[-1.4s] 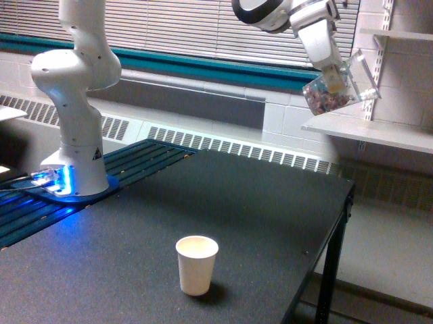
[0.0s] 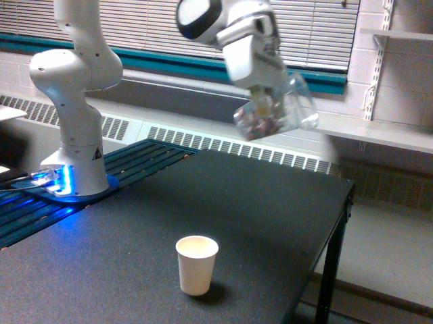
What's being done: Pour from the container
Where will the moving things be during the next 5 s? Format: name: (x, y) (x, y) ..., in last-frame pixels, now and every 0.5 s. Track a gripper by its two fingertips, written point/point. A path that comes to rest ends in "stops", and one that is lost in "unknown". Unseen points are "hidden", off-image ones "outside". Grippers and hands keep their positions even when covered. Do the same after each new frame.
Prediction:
clear plastic container: (277, 110) (230, 143) (185, 169) (164, 178) (157, 199) (163, 203) (170, 205) (168, 206) (167, 206) (174, 207) (173, 205)
red and white beans: (260, 127) (213, 154) (168, 178) (148, 186) (143, 204) (151, 207) (159, 209) (156, 209) (154, 209) (160, 209) (158, 208)
gripper: (273, 112)/(275, 113) (230, 145)/(232, 145) (183, 170)/(185, 170) (161, 179)/(163, 179) (154, 198)/(157, 198) (161, 202)/(163, 202) (168, 204)/(169, 204) (165, 206)/(166, 206) (164, 205)/(166, 205) (172, 205)/(173, 205) (171, 203)/(172, 204)

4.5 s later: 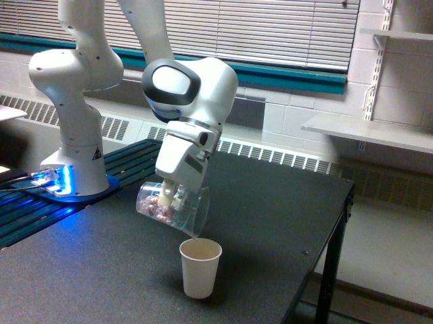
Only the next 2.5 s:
red and white beans: (160, 209) (158, 208) (153, 204) (182, 238) (210, 272) (202, 275)
white paper cup: (200, 267) (200, 267) (200, 267) (205, 267) (210, 267) (202, 266)

